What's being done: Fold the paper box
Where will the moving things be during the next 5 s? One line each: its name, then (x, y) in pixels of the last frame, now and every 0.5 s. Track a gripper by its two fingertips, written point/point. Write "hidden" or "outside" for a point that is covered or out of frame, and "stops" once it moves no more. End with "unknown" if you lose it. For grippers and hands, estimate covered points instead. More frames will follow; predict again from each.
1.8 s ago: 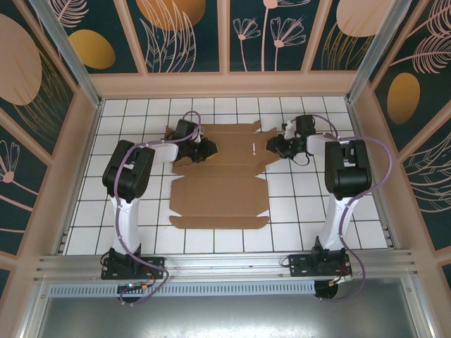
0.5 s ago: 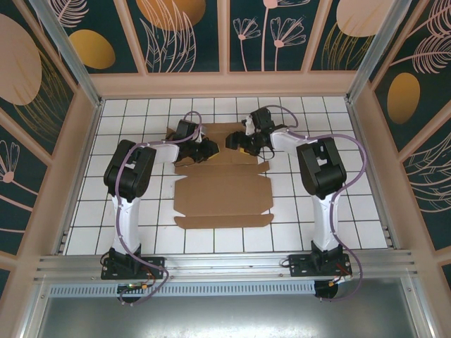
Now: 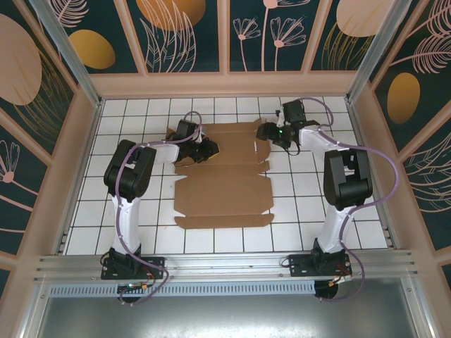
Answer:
robot's left gripper: (216, 153)/(219, 152) (216, 153)/(219, 152) (216, 153)/(219, 152) (217, 153)/(219, 151) (216, 153)/(221, 149) (187, 134)/(198, 129) (152, 145)/(166, 140) (163, 147)/(166, 146) (170, 150)/(177, 149) (171, 151)/(183, 150) (170, 146)/(183, 145)
robot's right gripper: (258, 135)/(272, 140) (262, 144)/(273, 147) (268, 142)/(269, 142) (265, 149)/(272, 147) (262, 121)/(266, 121) (246, 152)/(248, 152) (236, 158)/(238, 158) stops

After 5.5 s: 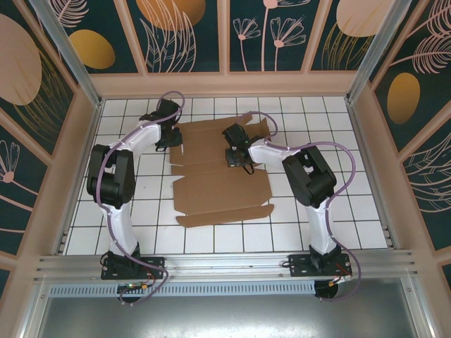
robot's left gripper: (169, 143)/(173, 142) (177, 148)/(185, 146) (171, 138)/(181, 135) (201, 159)/(211, 158) (202, 173)/(210, 172) (204, 170)/(211, 169) (204, 169)/(211, 169) (204, 169)/(211, 168) (195, 155)/(204, 153) (208, 126)/(220, 114) (211, 125)/(222, 109)
robot's right gripper: (235, 160)/(237, 160) (235, 160)/(237, 160) (235, 161)/(240, 161) (257, 129)/(268, 130) (249, 112)/(259, 113) (254, 115)/(264, 116) (260, 114)/(269, 115) (260, 118)/(261, 118) (272, 124)/(272, 124) (266, 124)/(266, 124) (264, 127)/(264, 127)

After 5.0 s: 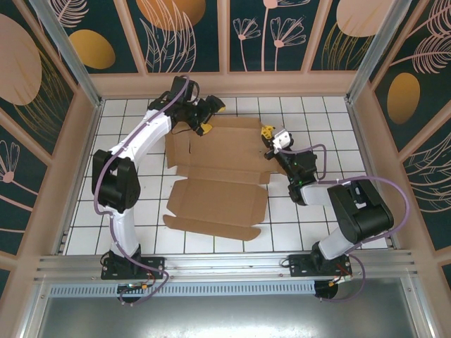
brown cardboard box blank: (221, 173) (222, 173) (216, 176) (212, 178) (208, 180) (209, 180) (209, 180) (209, 180) (208, 179) (205, 178) (204, 177)
robot's left gripper: (211, 126)/(222, 109) (213, 125)/(220, 115) (216, 123)/(218, 119) (215, 130)/(215, 130) (211, 145)/(211, 145) (210, 150)/(210, 149) (208, 151)/(210, 148) (205, 149)/(206, 144) (205, 141)/(205, 140) (191, 138)/(191, 137) (187, 139)/(188, 138)
robot's right gripper: (264, 127)/(264, 127) (265, 128)/(265, 128) (264, 129)/(270, 125) (263, 126)/(273, 120) (241, 125)/(251, 120) (227, 156)/(236, 151) (227, 155)/(234, 151) (227, 155)/(233, 151) (226, 155)/(233, 151) (235, 134)/(246, 131) (246, 129)/(257, 132)

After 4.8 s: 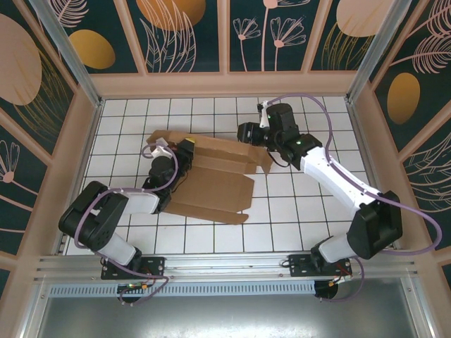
robot's left gripper: (193, 140)/(193, 139) (188, 140)/(188, 140) (188, 141)/(188, 141) (188, 141)/(188, 141) (187, 143)/(187, 143) (188, 142)/(188, 142) (188, 142)/(188, 142) (189, 142)/(189, 142) (188, 143)/(188, 143) (186, 147)/(186, 147) (185, 147)/(185, 147)
robot's right gripper: (240, 130)/(252, 131) (246, 129)/(256, 133) (241, 136)/(251, 141) (230, 140)/(238, 146) (238, 143)/(248, 148) (250, 172)/(254, 173) (251, 165)/(260, 168) (238, 164)/(244, 166) (231, 169)/(237, 170) (260, 148)/(264, 147) (275, 151)/(281, 151)

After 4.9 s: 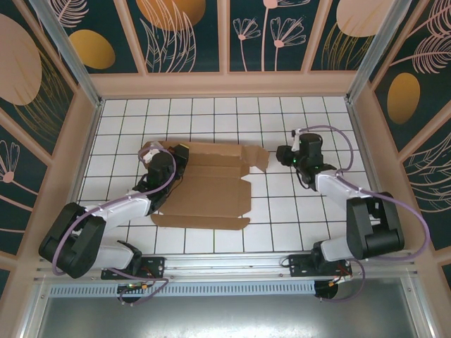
brown cardboard box blank: (202, 184) (199, 184) (195, 188) (198, 189) (202, 181) (206, 173) (211, 165) (210, 161) stops
robot's left gripper: (185, 147)/(185, 147) (185, 146)/(185, 146) (188, 141)/(188, 141) (189, 142)/(190, 141) (189, 143)/(189, 143) (191, 142)/(191, 142) (196, 133)/(197, 133) (197, 125)/(197, 125) (195, 122)/(195, 122) (196, 118)/(196, 118) (196, 118)/(196, 118)
robot's right gripper: (280, 149)/(286, 150) (255, 158)/(260, 155) (248, 163)/(254, 158) (241, 165)/(248, 159) (238, 165)/(248, 159) (242, 158)/(253, 152) (242, 151)/(251, 146) (242, 143)/(251, 140) (245, 139)/(250, 138) (240, 141)/(250, 136) (239, 140)/(249, 134)

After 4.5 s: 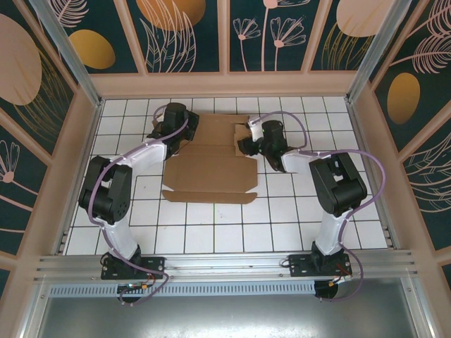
brown cardboard box blank: (209, 158) (209, 159) (209, 160) (208, 162) (206, 165) (205, 166) (205, 166) (205, 166) (205, 167) (205, 171) (204, 182)
robot's left gripper: (196, 118)/(196, 118) (196, 118)/(196, 118) (195, 119)/(195, 119) (193, 120)/(193, 120) (193, 124)/(193, 124) (192, 129)/(192, 129) (192, 130)/(192, 129) (192, 129)/(192, 129) (190, 131)/(190, 131) (189, 138)/(189, 137) (185, 149)/(185, 148)
robot's right gripper: (240, 141)/(250, 136) (239, 140)/(249, 133) (238, 137)/(248, 132) (241, 137)/(250, 132) (237, 149)/(249, 143) (239, 157)/(251, 147) (236, 150)/(250, 140) (241, 143)/(249, 138) (245, 137)/(248, 136) (243, 139)/(245, 139) (240, 148)/(241, 148)

